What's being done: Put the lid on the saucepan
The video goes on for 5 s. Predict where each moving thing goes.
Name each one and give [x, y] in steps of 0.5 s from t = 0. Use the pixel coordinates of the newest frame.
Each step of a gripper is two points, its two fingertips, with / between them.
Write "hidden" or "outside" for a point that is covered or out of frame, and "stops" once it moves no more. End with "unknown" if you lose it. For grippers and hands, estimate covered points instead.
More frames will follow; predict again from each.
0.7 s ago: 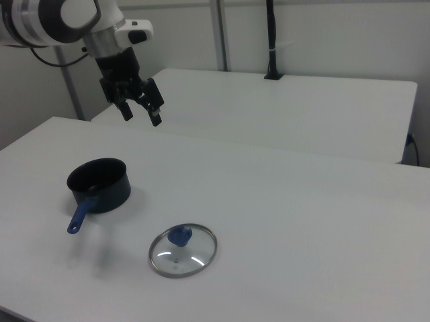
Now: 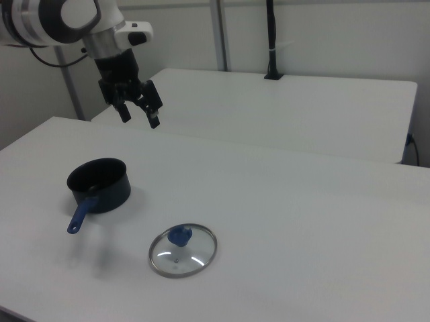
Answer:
glass lid with blue knob: [183, 250] [183, 250] [183, 250] [185, 251] [186, 252] [181, 246] [149, 214] [116, 182] [95, 163] [93, 168] [92, 172]
gripper: [156, 127]/[130, 122] [165, 170]/[134, 168] [187, 219]/[161, 212] [197, 239]/[174, 228] [197, 249]/[177, 238] [195, 252]/[180, 242] [177, 203]/[165, 197] [123, 152]/[113, 147] [96, 167]/[87, 161] [97, 172]/[88, 167] [100, 169]/[88, 161]

